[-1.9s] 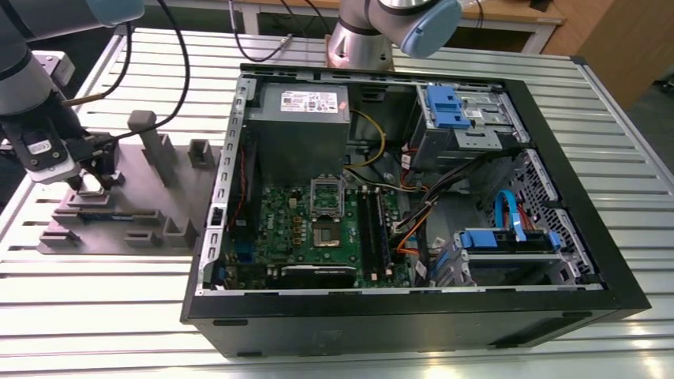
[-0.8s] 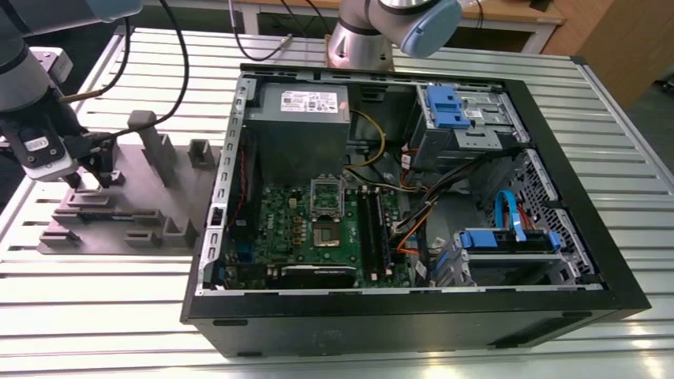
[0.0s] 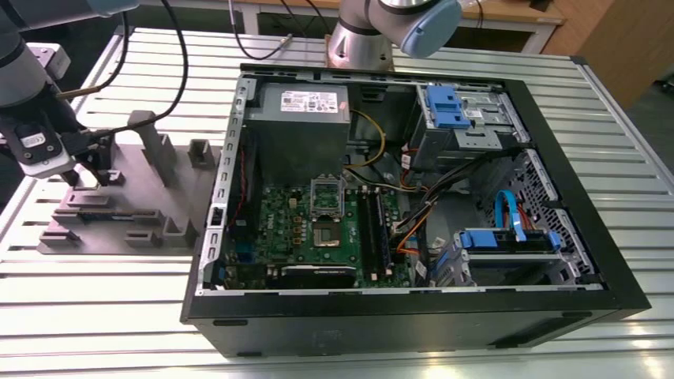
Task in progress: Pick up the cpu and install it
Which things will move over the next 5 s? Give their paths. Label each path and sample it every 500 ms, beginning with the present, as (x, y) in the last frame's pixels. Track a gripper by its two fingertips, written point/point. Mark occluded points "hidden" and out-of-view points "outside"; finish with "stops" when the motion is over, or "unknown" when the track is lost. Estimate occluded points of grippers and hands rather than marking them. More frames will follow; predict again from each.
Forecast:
silver square CPU: (87, 178) (86, 177) (85, 175) (84, 174) (83, 173) (82, 172) (81, 170) stops
gripper: (105, 186)/(77, 186) (104, 184)/(76, 185) (103, 183)/(75, 184) (102, 182)/(74, 182) (101, 181)/(73, 181) (100, 179)/(72, 180) (99, 178)/(71, 179) stops

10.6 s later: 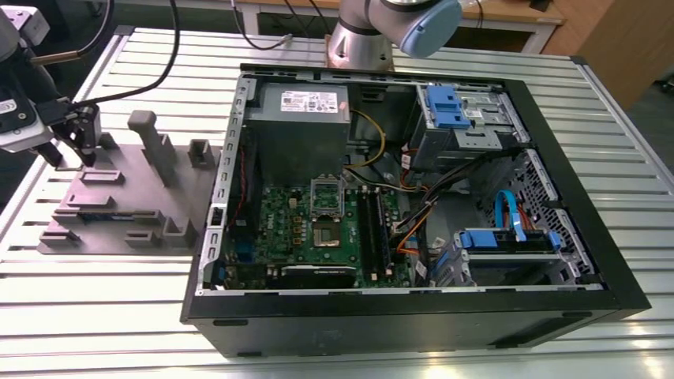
silver square CPU: (71, 158) (69, 156) (67, 155) (67, 154) (66, 152) (65, 151) (64, 149) stops
gripper: (90, 166)/(60, 167) (88, 165)/(59, 165) (87, 163)/(57, 163) (86, 162)/(56, 162) (85, 161)/(55, 161) (84, 159)/(54, 159) (83, 158)/(52, 158) stops

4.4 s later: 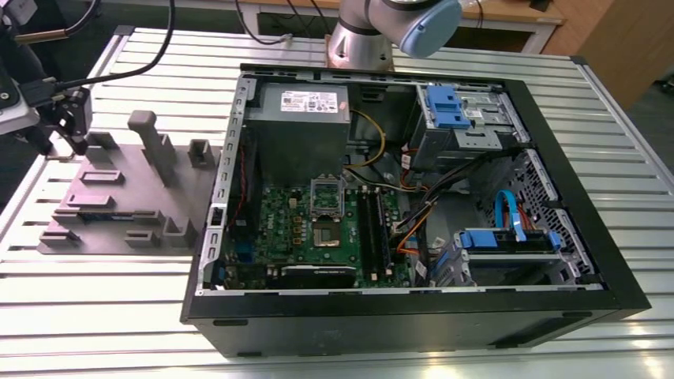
silver square CPU: (62, 147) (61, 147) (61, 146) (61, 145) (60, 145) (59, 144) (58, 143) (57, 141) (55, 140) stops
gripper: (81, 155)/(50, 156) (80, 155)/(50, 155) (80, 154)/(49, 154) (80, 154)/(49, 154) (79, 153)/(49, 154) (79, 153)/(48, 153) (78, 151)/(47, 152) (76, 149)/(45, 150) (75, 148)/(44, 148) stops

